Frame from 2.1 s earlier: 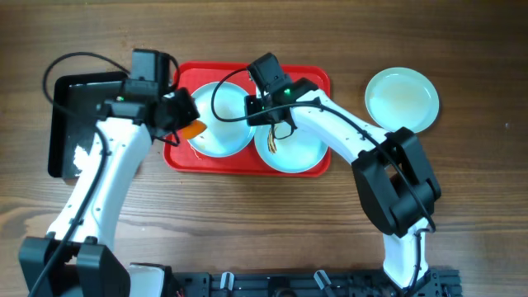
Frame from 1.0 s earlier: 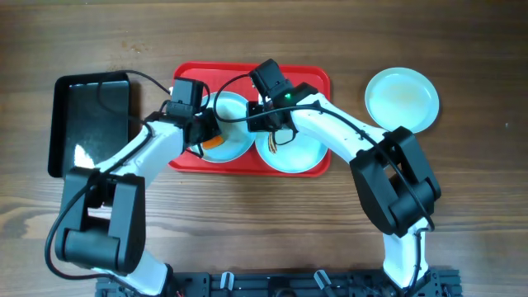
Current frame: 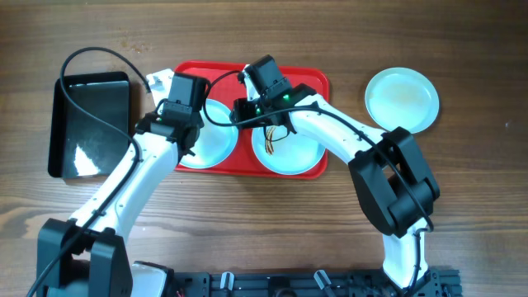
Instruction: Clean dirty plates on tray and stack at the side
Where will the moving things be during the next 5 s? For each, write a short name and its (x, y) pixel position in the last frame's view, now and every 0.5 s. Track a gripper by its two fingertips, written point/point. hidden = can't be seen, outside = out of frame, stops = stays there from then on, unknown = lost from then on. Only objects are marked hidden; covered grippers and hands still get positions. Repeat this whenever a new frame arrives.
light blue plate: (204, 134) (205, 134) (208, 134) (209, 134) (207, 134) (207, 134) (208, 133) (210, 130) (220, 97) (230, 64) (239, 45)
orange sponge: hidden hidden (199, 135) (207, 142) hidden hidden hidden (189, 146) (175, 138) (162, 130) (149, 133)
robot's left gripper: (171, 114)/(171, 114) (182, 127)/(182, 127) (197, 125)/(197, 125) (207, 137)/(207, 137) (167, 136)/(167, 136) (200, 123)/(200, 123) (215, 136)/(215, 136) (172, 137)/(172, 137) (155, 105)/(155, 105) (146, 118)/(146, 118) (135, 125)/(135, 125)
robot's right gripper: (230, 119)/(243, 117) (233, 128)/(239, 127) (239, 124)/(240, 124) (244, 123)/(244, 123) (240, 125)/(241, 125) (248, 120)/(248, 120) (248, 120)/(248, 120) (244, 123)/(244, 123) (252, 89)/(252, 89) (253, 40)/(253, 40) (250, 22)/(250, 22)

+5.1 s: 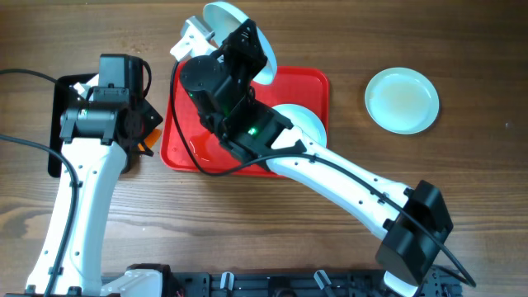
light blue plate: (240, 43) (270, 74) (348, 50) (394, 92) (403, 100) stops
light blue plate: (289, 139) (289, 139) (289, 139) (289, 139) (288, 139) (287, 139) (285, 139) (285, 139) (276, 135) (253, 133) (231, 135)
orange sponge: (148, 134) (158, 131) (160, 132) (160, 132) (160, 132) (161, 131) (161, 131) (162, 131) (164, 131) (171, 128) (193, 126)
robot's left gripper: (136, 125)/(136, 125) (148, 122)/(148, 122) (151, 122)/(151, 122) (151, 121)/(152, 121) (151, 120)/(152, 120) (152, 120)/(152, 120) (152, 120)/(152, 120) (153, 121)/(153, 121) (154, 122)/(154, 122) (166, 113)/(166, 113) (194, 118)/(194, 118)
robot's right gripper: (253, 24)/(253, 23) (286, 65)/(286, 65) (398, 61)/(398, 61) (440, 101)/(448, 109) (366, 87)/(395, 101) (298, 118)/(329, 105) (308, 122)/(325, 115) (303, 107)/(322, 99) (299, 119)/(313, 112) (277, 118)/(277, 118) (263, 121)/(263, 121)

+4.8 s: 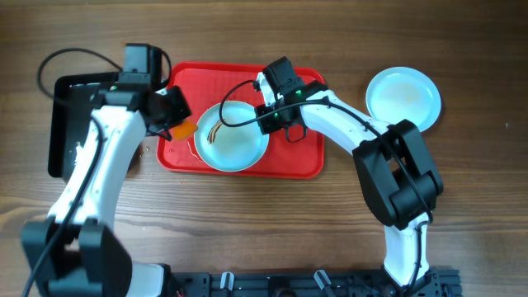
light blue plate: (232, 136) (229, 133) (221, 138) (225, 135) (227, 126) stops
orange sponge: (181, 125) (212, 128) (226, 128) (216, 127) (210, 122) (220, 119) (222, 124) hidden hidden (222, 126) (223, 122)
robot's left gripper: (180, 115)/(180, 114) (216, 119)/(216, 119) (230, 120)/(230, 120) (212, 119)/(212, 119) (204, 106)/(204, 106) (225, 114)/(225, 114) (197, 116)/(197, 116) (198, 99)/(198, 99) (229, 111)/(229, 111) (194, 123)/(194, 123) (195, 103)/(195, 103)

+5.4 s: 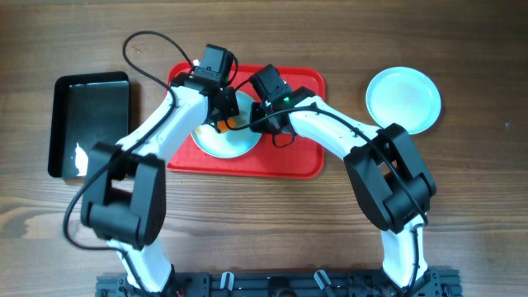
light blue plate: (226, 124) (224, 124) (226, 124) (248, 101) (264, 67) (274, 62) (320, 59) (393, 71) (403, 99) stops
orange sponge: (224, 119) (203, 126) (175, 118) (165, 122) (164, 124) (165, 124) (168, 125) (174, 124) (170, 121) (137, 118) (81, 128)
robot's left gripper: (223, 111)/(223, 111) (202, 117)/(202, 117) (174, 113)/(174, 113) (152, 109)/(152, 109) (154, 112)/(154, 112) (155, 114)/(155, 114) (159, 114)/(159, 114) (167, 112)/(168, 112) (168, 109)/(168, 109) (117, 109)/(117, 109) (70, 127)/(71, 124)
robot's right gripper: (262, 123)/(262, 123) (262, 123)/(262, 123) (258, 125)/(258, 125) (279, 92)/(279, 92) (280, 37)/(280, 36) (287, 39)/(287, 39) (329, 61)/(329, 61) (436, 83)/(436, 84) (419, 89)/(440, 105) (311, 88)/(337, 96) (232, 109)/(270, 106)

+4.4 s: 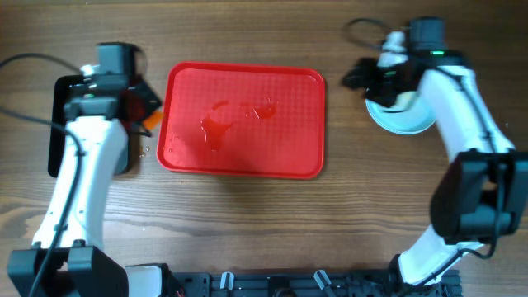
orange sponge: (148, 116) (92, 126) (96, 126) (87, 121) hidden hidden hidden hidden hidden hidden hidden
robot's left gripper: (138, 106)/(138, 106) (66, 122)/(66, 122) (80, 143)/(92, 121) (92, 117)/(109, 82) (104, 111)/(119, 77) stops
robot's right gripper: (335, 83)/(357, 94) (242, 106)/(279, 104) (229, 112)/(268, 107) (269, 106)/(317, 102) (303, 146)/(352, 139) (312, 136)/(363, 127) (368, 106)/(409, 103) (371, 146)/(412, 140) (382, 150)/(423, 150) stops

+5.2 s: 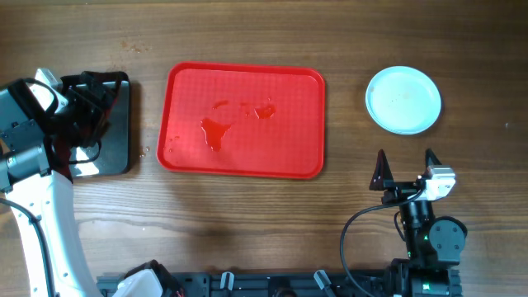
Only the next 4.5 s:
robot's left gripper: (105, 111)/(120, 77) (120, 119)/(152, 100) (143, 144)/(186, 151) (151, 156)/(189, 158) (139, 157)/(181, 157) (134, 156)/(179, 158) stops

